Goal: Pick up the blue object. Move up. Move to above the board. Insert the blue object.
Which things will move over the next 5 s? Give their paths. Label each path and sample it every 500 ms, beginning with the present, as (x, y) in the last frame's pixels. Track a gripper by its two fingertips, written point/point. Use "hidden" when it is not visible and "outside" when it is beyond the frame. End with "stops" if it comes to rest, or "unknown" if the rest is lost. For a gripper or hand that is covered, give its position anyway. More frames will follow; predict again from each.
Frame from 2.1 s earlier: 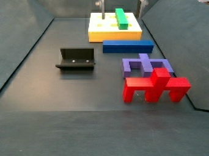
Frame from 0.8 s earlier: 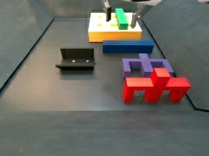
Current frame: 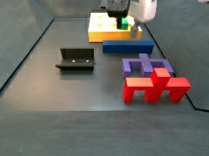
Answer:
blue rectangular bar: (128, 47) (128, 47) (128, 47) (128, 47) (128, 47) (128, 47) (128, 47) (128, 46) (127, 44) (127, 35) hidden
gripper: (118, 28)/(132, 37) (123, 34)/(129, 44) (126, 35)/(128, 46) (129, 39)/(132, 50) (129, 41)/(131, 52) (129, 42)/(131, 53) (129, 44)/(130, 48) (129, 43)/(130, 48) (128, 41)/(129, 46) (130, 30)/(131, 35) outside/(136, 2)

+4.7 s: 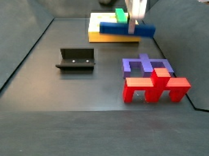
blue rectangular bar: (127, 30) hidden hidden hidden hidden hidden hidden hidden hidden (110, 3) (109, 9)
gripper: (129, 26)/(130, 31) outside outside outside outside outside outside outside outside outside (105, 9)/(113, 9)

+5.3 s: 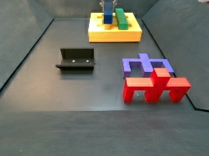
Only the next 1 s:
blue rectangular bar: (108, 12) (106, 17) (106, 19)
gripper: (103, 10)/(111, 11) (102, 15)/(110, 15) (102, 16)/(109, 16)

